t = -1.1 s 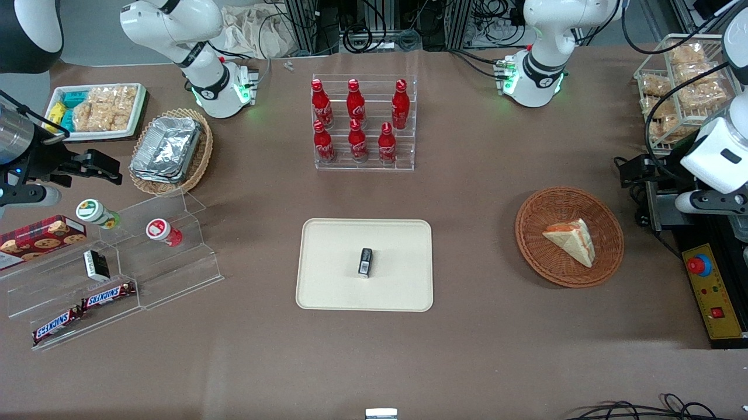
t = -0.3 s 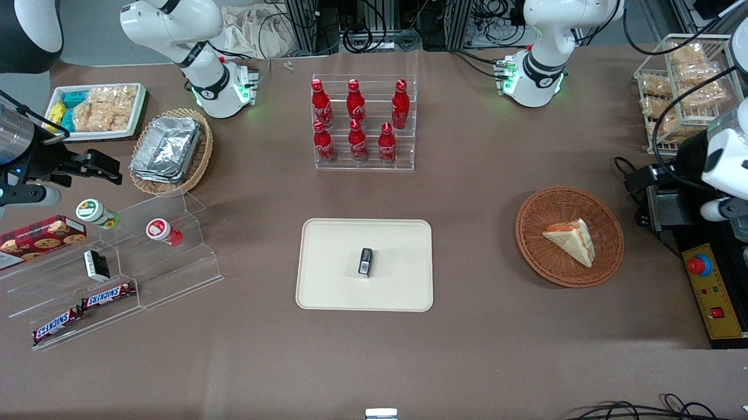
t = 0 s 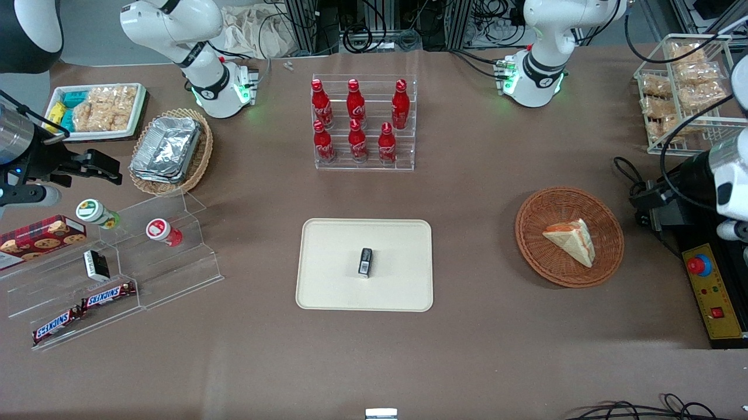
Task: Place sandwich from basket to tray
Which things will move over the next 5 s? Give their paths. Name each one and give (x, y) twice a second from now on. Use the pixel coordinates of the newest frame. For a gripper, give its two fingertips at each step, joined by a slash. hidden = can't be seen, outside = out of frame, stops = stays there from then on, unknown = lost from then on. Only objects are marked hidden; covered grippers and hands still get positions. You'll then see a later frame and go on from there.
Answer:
triangular sandwich: (573, 240) (573, 240) (573, 240) (573, 240) (584, 233) (567, 221) (492, 226) (442, 237) (429, 245) (421, 251) (421, 251)
gripper: (638, 209)/(674, 187) (607, 237)/(627, 209) (585, 251)/(601, 223) (572, 249)/(586, 224) (581, 242)/(586, 232) (585, 216)/(592, 211) (487, 216)/(496, 215) (416, 238)/(424, 238) (416, 246)/(426, 247) (405, 255)/(437, 253) (465, 233)/(506, 228)

